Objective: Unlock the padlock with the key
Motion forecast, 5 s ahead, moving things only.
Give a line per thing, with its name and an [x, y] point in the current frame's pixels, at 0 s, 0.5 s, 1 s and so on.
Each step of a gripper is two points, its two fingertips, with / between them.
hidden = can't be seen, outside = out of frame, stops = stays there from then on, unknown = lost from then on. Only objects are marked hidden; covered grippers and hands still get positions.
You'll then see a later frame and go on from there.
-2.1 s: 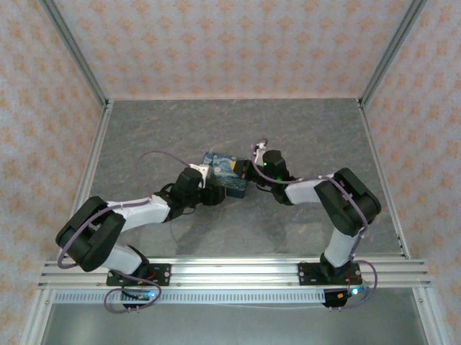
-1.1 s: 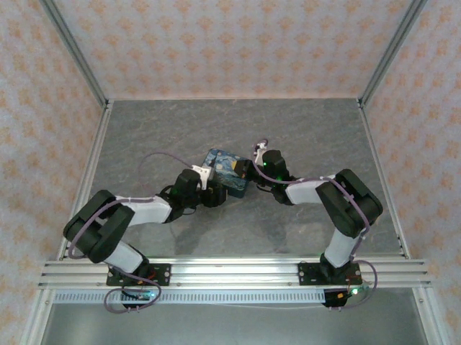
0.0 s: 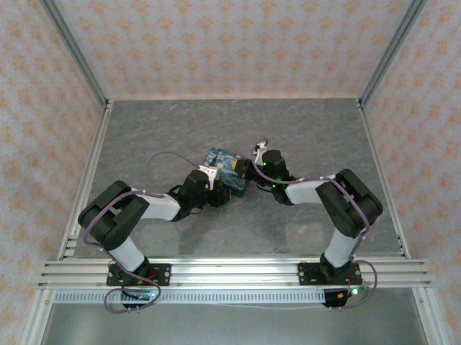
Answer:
robot's left gripper: [220, 189]/[229, 192] [222, 190]/[229, 191] [223, 190]/[229, 191] [224, 189]/[229, 188] [228, 185]/[233, 184] stops
robot's right gripper: [234, 165]/[234, 165] [234, 165]/[234, 165] [234, 164]/[234, 164] [237, 167]/[237, 167] [251, 181]/[251, 181] [247, 192]/[247, 192] [246, 194]/[246, 194] [243, 191]/[243, 191] [241, 189]/[241, 189] stops

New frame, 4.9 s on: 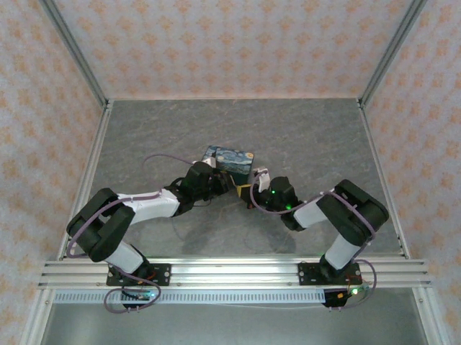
small silver key: [237, 187] hidden hidden hidden hidden [231, 187] [229, 187] stops
robot's left gripper: [227, 183]/[232, 181] [227, 182]/[232, 179] [226, 179]/[232, 177] [226, 177]/[231, 175] [225, 180]/[232, 177] [219, 180]/[230, 174] [215, 187]/[222, 181] [218, 187]/[224, 181] [220, 189]/[226, 183] [221, 185]/[226, 179] [223, 183]/[225, 181]
robot's right gripper: [239, 188]/[239, 188] [237, 186]/[237, 186] [235, 183]/[235, 183] [233, 180]/[233, 180] [233, 182]/[233, 182] [233, 187]/[233, 187] [230, 188]/[230, 188] stops

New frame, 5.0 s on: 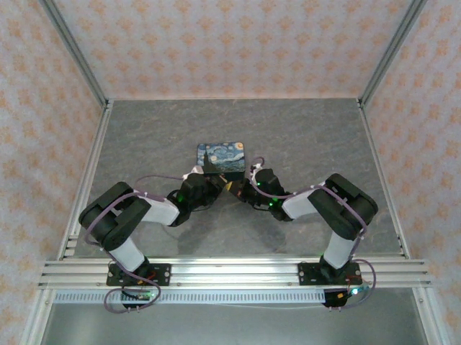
robot's right gripper: [228, 187]/[228, 187] [234, 180]/[239, 183] [247, 168]/[259, 164] [246, 185]/[255, 171] [239, 199]/[244, 185] [235, 196]/[240, 185] [232, 192]/[236, 185] [231, 190]/[233, 185] [229, 188]/[231, 184] [236, 191]/[239, 185] [234, 192]/[237, 186]

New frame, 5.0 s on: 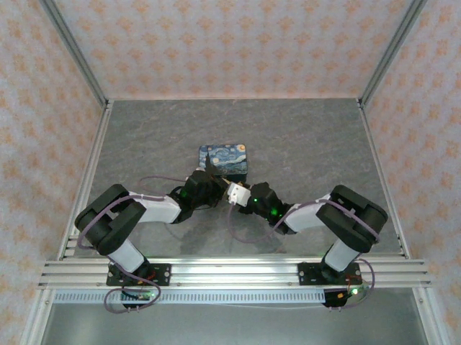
robot's left gripper: [228, 185]/[228, 184] [228, 185]/[228, 184] [228, 185]/[228, 184] [227, 185]/[227, 184] [221, 188]/[227, 179] [200, 185]/[210, 176] [191, 188]/[202, 178] [188, 172]/[201, 161] [194, 164]/[208, 155] [198, 166]/[212, 159] [194, 172]/[209, 165]
robot's right gripper: [234, 192]/[237, 186] [233, 191]/[235, 186] [233, 188]/[233, 187] [233, 187]/[233, 187] [235, 187]/[235, 187] [236, 186]/[236, 186] [238, 191]/[239, 191] [245, 186]/[251, 185] [241, 169]/[252, 171] [235, 163]/[247, 167] [241, 166]/[253, 167]

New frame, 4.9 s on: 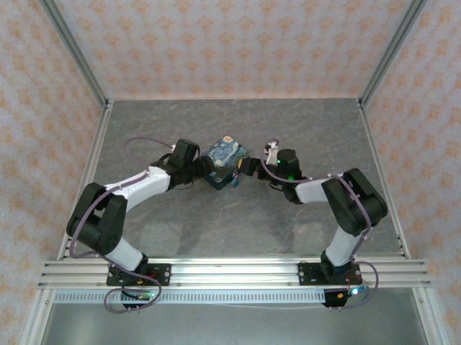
robot's left gripper: [196, 173]/[210, 166] [204, 157]/[218, 150] [221, 159]/[234, 154] stops
robot's right gripper: [240, 162]/[251, 164] [239, 174]/[248, 174] [232, 172]/[240, 172] [230, 176]/[237, 175] [231, 176]/[236, 175] [232, 179]/[236, 178] [234, 177]/[239, 176] [234, 174]/[239, 174] [232, 176]/[236, 176] stops

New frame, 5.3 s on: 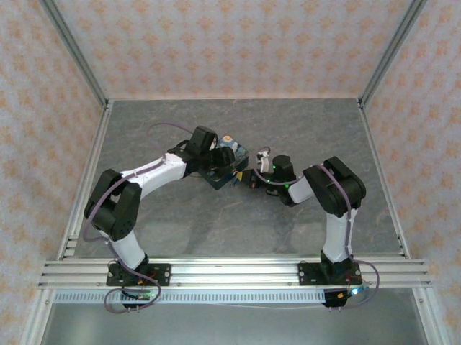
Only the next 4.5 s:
small blue padlock: [235, 178] [240, 174] [246, 170] [256, 180] [267, 198] [271, 209] stops
small silver key: [233, 185] [238, 181] [244, 177] [255, 187] [266, 205] [270, 216] stops
robot's left gripper: [219, 163]/[232, 158] [219, 163]/[232, 158] [216, 160]/[230, 154] [197, 155]/[213, 150] [174, 162]/[196, 158] [165, 166]/[189, 161] [163, 167]/[187, 162] [160, 167]/[185, 162] [145, 160]/[173, 154] [139, 159]/[168, 153]
robot's right gripper: [238, 175]/[238, 175] [240, 170]/[240, 170] [247, 165]/[247, 165] [260, 173]/[260, 173] [271, 193]/[271, 193] [275, 205]/[275, 205] [272, 204]/[272, 204] [272, 192]/[278, 193] [293, 165]/[310, 168] [316, 161]/[342, 169]

